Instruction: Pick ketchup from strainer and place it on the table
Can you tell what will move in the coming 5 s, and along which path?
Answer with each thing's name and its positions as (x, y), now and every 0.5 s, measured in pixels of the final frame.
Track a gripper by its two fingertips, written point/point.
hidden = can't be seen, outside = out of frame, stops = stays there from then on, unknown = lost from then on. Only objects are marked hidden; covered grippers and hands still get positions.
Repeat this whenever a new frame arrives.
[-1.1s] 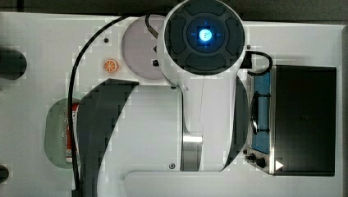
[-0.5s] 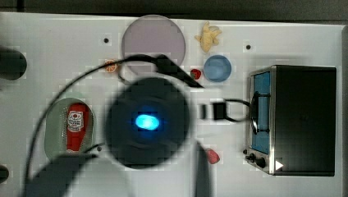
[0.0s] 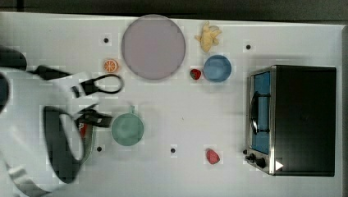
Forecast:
red ketchup bottle: (76, 131) (76, 131) (76, 131) (76, 131) hidden (70, 130) (71, 127) hidden hidden hidden (188, 128)
gripper: (104, 118)/(72, 108) (58, 125)/(26, 123) (68, 123)/(39, 123) (79, 131)/(54, 129) (82, 131)/(61, 130) (75, 131)/(59, 130) (75, 128)/(56, 125) (83, 105)/(62, 99) (166, 91)/(149, 81) (209, 114)/(195, 103) (195, 119)/(179, 108)

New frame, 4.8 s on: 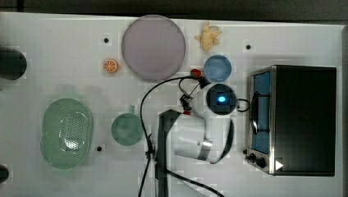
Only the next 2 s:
red ketchup bottle: (191, 129) (184, 126) stops
gripper: (201, 118)/(188, 108) (190, 123)/(172, 112) (195, 115)/(174, 102) (213, 95)/(187, 70) (214, 102)/(185, 71)

